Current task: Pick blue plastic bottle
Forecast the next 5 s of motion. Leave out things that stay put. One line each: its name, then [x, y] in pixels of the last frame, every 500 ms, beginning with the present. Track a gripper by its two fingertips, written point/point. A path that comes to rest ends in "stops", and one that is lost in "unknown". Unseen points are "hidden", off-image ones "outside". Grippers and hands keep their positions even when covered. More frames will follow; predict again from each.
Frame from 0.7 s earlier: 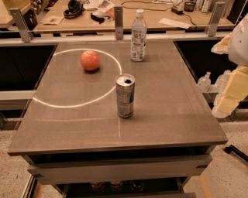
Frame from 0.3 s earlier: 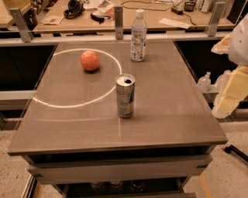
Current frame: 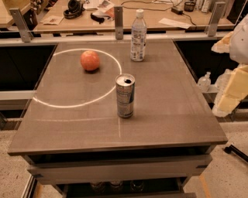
robot gripper: [218, 113]/[214, 49] [223, 106]/[223, 48] [224, 99]/[229, 51] [219, 94]/[229, 55] [208, 91]/[222, 58] [199, 84]/[214, 52] [190, 76]/[206, 45] [181, 69]/[199, 40] [168, 63]/[190, 37] [156, 59]/[180, 35] [145, 56]/[168, 34]

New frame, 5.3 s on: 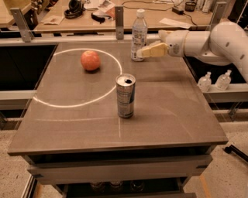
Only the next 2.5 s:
robot gripper: [138, 54]/[160, 33] [133, 53]/[152, 33] [130, 52]/[150, 34] [129, 51]/[147, 34] [130, 47]/[144, 34] [131, 44]/[141, 34]

